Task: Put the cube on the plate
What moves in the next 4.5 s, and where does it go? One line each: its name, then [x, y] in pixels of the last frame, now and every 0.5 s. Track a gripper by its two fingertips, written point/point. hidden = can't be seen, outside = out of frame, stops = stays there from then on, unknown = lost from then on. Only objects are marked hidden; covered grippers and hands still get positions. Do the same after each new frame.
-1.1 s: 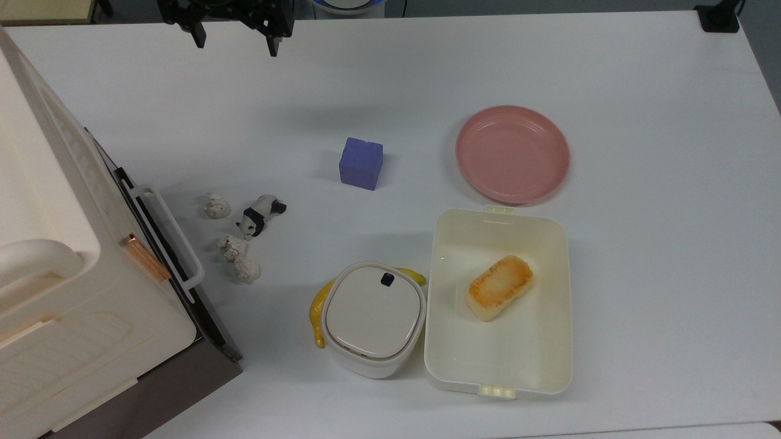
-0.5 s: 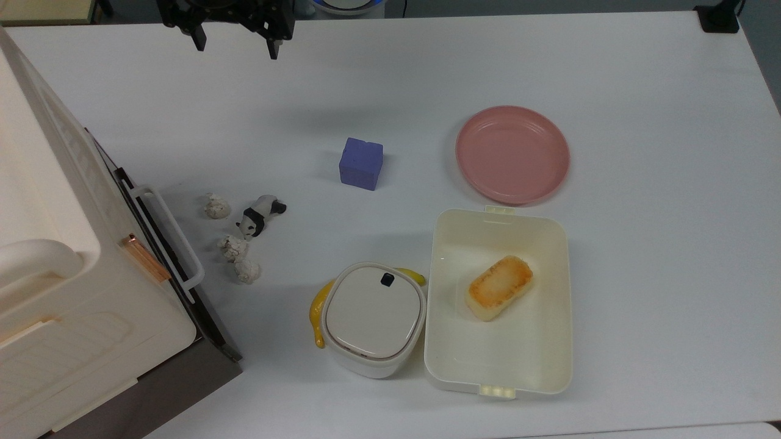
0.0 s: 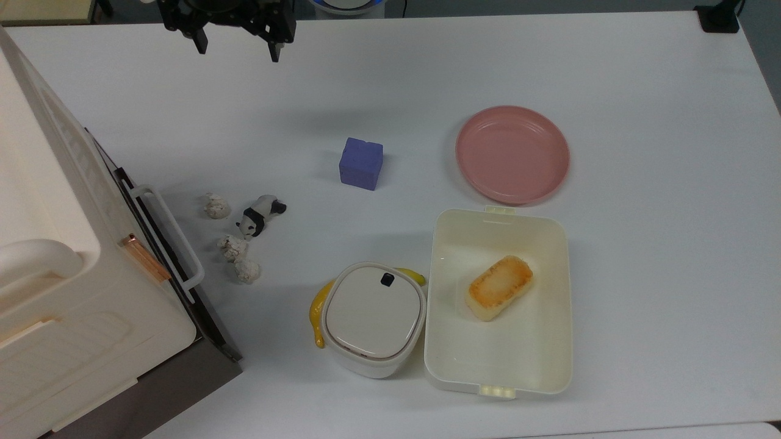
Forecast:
purple cube: [361, 163] [361, 163] [361, 163] [361, 163] [361, 163] [362, 163] [434, 150] [508, 140] [517, 148] [517, 148]
gripper: [209, 49]/[274, 56] [212, 71]/[277, 77] [264, 90]/[322, 97] [310, 134]/[363, 141] [335, 162]/[385, 172] [343, 169]/[374, 175] [438, 144]/[472, 149] [489, 127]/[540, 136] [437, 99]/[493, 107] [299, 61]/[362, 69]

